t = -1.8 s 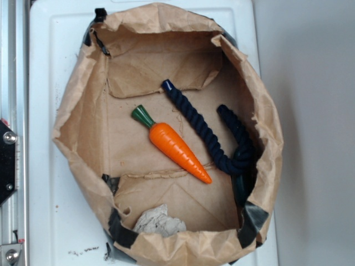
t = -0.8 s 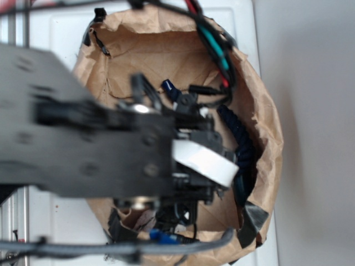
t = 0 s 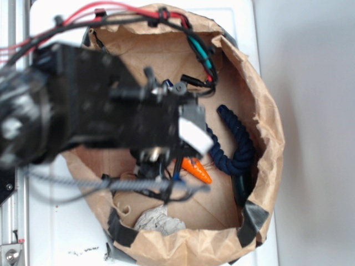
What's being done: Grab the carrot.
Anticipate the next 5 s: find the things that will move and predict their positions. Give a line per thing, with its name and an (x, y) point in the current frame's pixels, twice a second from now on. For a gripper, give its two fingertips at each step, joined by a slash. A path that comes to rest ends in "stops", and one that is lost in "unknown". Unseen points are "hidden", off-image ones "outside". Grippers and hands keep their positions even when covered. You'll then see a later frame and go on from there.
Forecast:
orange toy carrot: (171, 145) (173, 146) (181, 154) (190, 158) (199, 159) (200, 158) (201, 158) (201, 158) (200, 154) (195, 144) (190, 135)
black robot gripper: (154, 169)/(176, 105) (153, 162)/(180, 117) (162, 162)/(178, 132) (172, 159)/(188, 137) (183, 154)/(206, 135) (182, 155)/(209, 135) (185, 160)/(212, 134) (185, 173)/(216, 132) (193, 177)/(225, 127) (209, 170)/(239, 121) (226, 163)/(252, 114)

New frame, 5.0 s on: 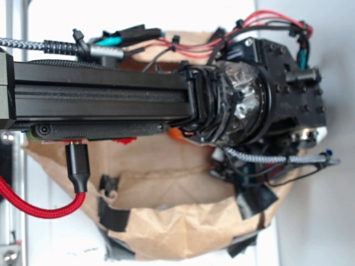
orange toy carrot: (190, 135) (187, 136) (187, 137) (187, 138) (187, 138) (187, 138) (187, 138) (187, 138) (188, 138) (188, 139) (187, 143)
black robot gripper: (226, 163)/(252, 114) (206, 168)/(240, 109) (175, 174)/(222, 109) (170, 173)/(218, 108) (182, 174)/(225, 104) (192, 168)/(223, 96) (186, 157)/(209, 87) (165, 149)/(188, 85) (170, 156)/(190, 94) (169, 167)/(189, 108) (174, 171)/(189, 119)

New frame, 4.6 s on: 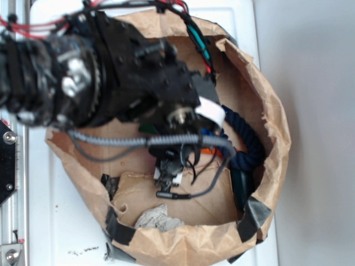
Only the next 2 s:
orange toy carrot: (187, 140) (187, 143) (186, 150) (186, 139) (186, 129)
black robot gripper: (169, 169)/(189, 110) (176, 171)/(189, 121) (181, 165)/(187, 136) (180, 157)/(187, 126) (179, 149)/(187, 116)

